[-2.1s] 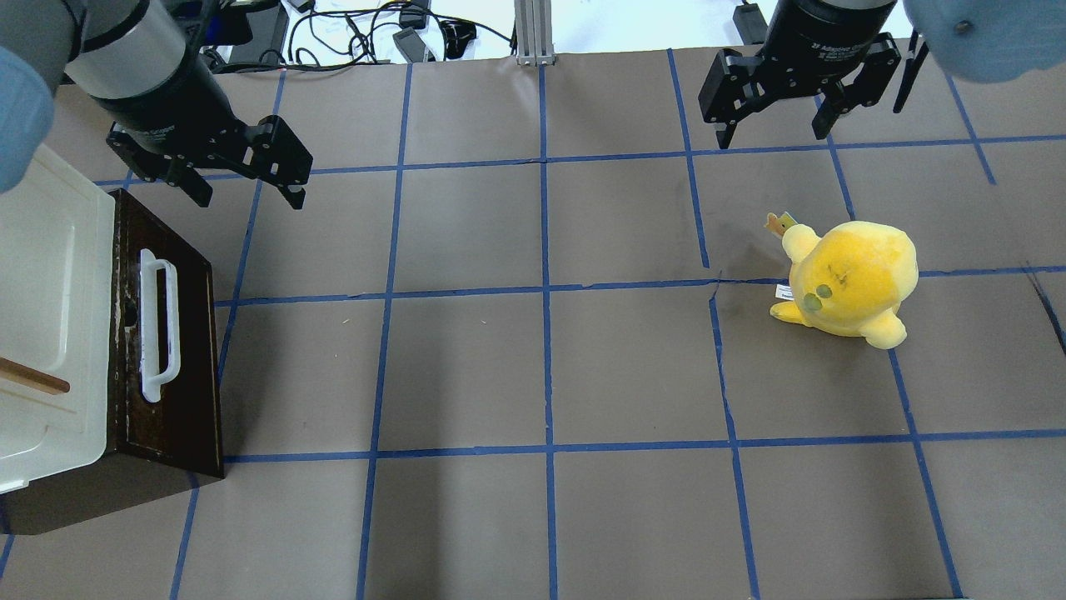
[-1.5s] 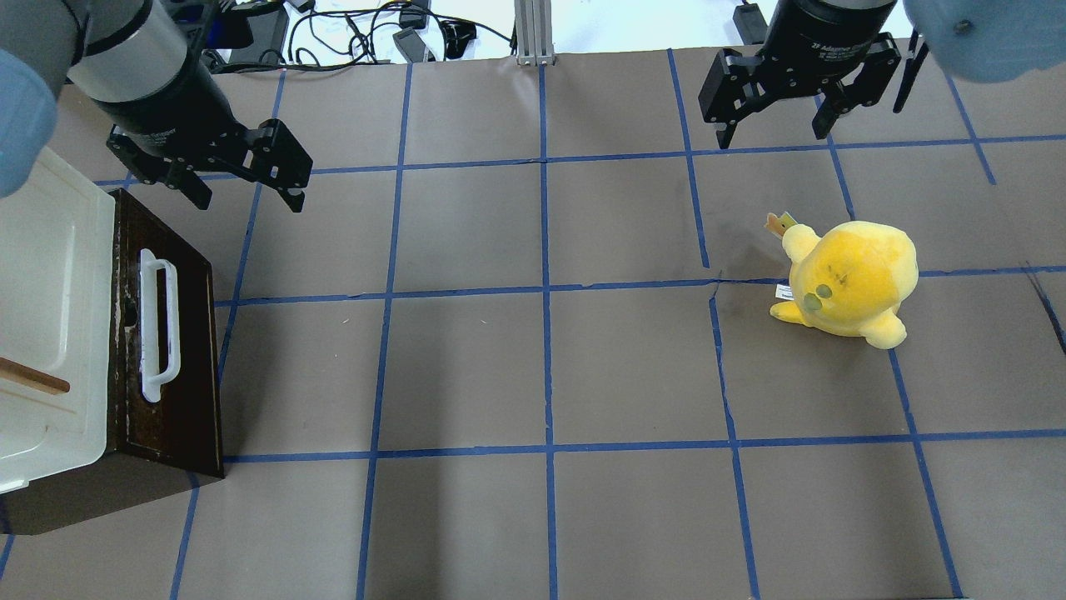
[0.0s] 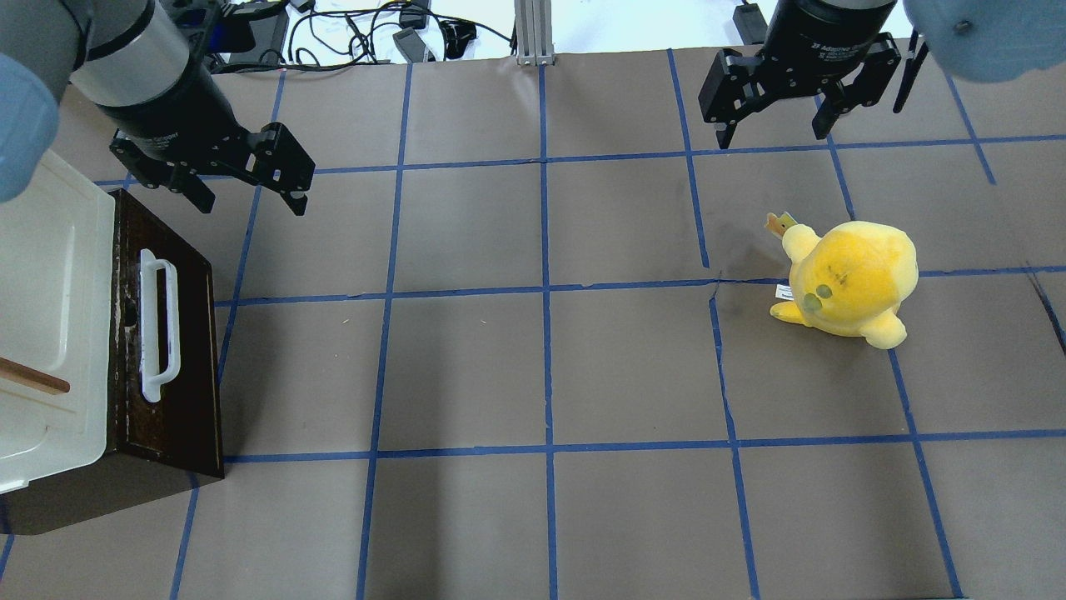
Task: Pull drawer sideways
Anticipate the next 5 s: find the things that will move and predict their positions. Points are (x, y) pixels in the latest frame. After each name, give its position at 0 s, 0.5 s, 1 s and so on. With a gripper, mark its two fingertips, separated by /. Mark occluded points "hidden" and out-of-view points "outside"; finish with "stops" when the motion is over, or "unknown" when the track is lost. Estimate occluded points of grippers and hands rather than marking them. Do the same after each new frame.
robot's left gripper: (215, 207)/(300, 207) (219, 202)/(303, 200) (214, 208)/(294, 202) (187, 230)/(271, 225) (184, 245)/(264, 245) (190, 263)/(263, 268) (171, 263)/(234, 274) (166, 267)/(230, 278) (155, 277)/(219, 283) (155, 287)/(217, 290) (159, 293)/(208, 295)

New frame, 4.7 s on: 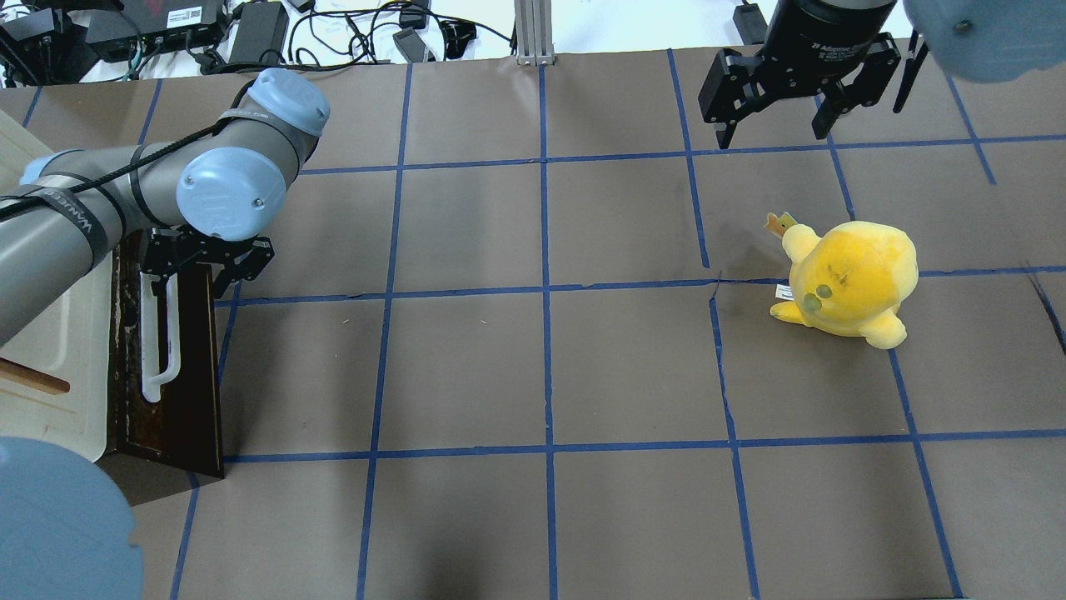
robot's left gripper: (155, 291)/(216, 293) (159, 294)/(207, 295) (158, 295)/(206, 296) (154, 302)/(197, 303) (162, 306)/(194, 305) (165, 306)/(189, 306) (168, 304)/(182, 304) (169, 303)/(183, 303) (173, 303)/(186, 303) (173, 299)/(187, 299) (179, 296)/(193, 296)

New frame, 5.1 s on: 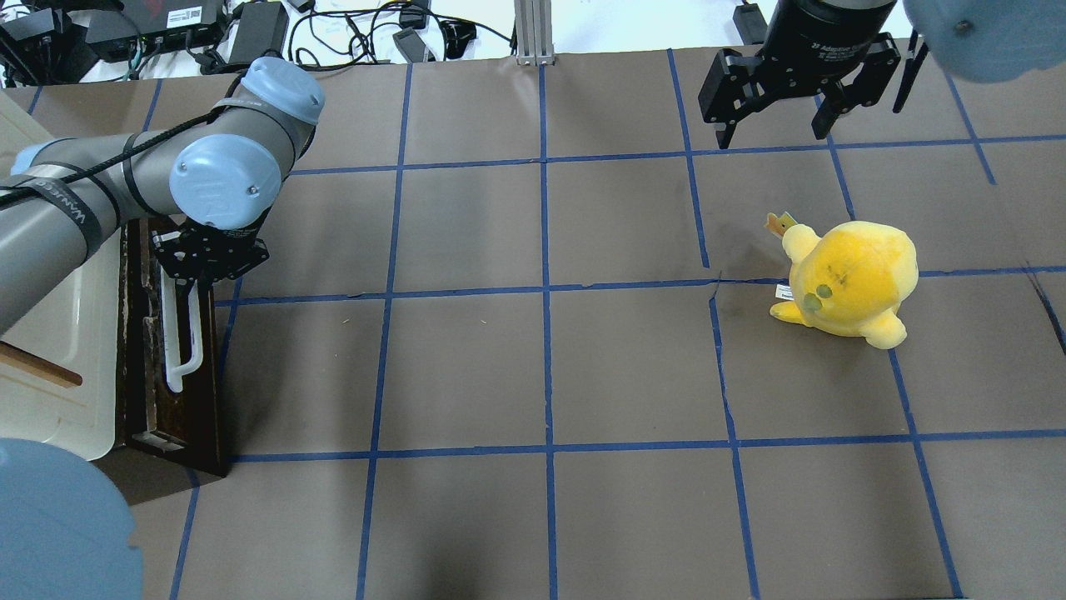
brown wooden drawer with white handle: (123, 323) (129, 322) (125, 314) (125, 318) (129, 324) (135, 325) (140, 325) (147, 325) (156, 325) (164, 323) (170, 322)
robot's left gripper: (183, 295)/(197, 295) (192, 292)/(205, 292) (186, 281)/(200, 281) (186, 285)/(199, 285) (188, 290)/(201, 291) (198, 292)/(212, 292) (205, 291)/(218, 292) (214, 291)/(227, 291) (225, 291)/(238, 291) (235, 288)/(248, 288) (242, 285)/(254, 285)

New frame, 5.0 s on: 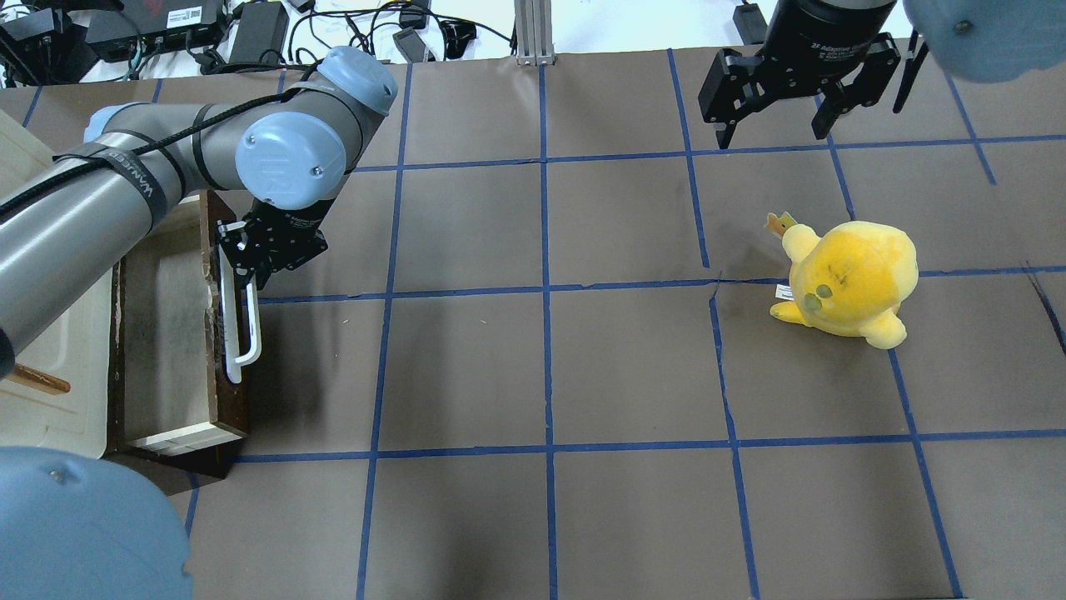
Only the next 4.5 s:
brown wooden drawer with white handle: (170, 322) (178, 321) (186, 319) (191, 318) stops
robot's left gripper: (242, 285)/(254, 285) (250, 281)/(262, 281) (258, 279)/(270, 279) (269, 276)/(281, 276) (268, 270)/(281, 270) (260, 248)/(325, 245) (287, 195)/(364, 184) (238, 139)/(324, 129) (221, 133)/(308, 123) (232, 172)/(317, 165)

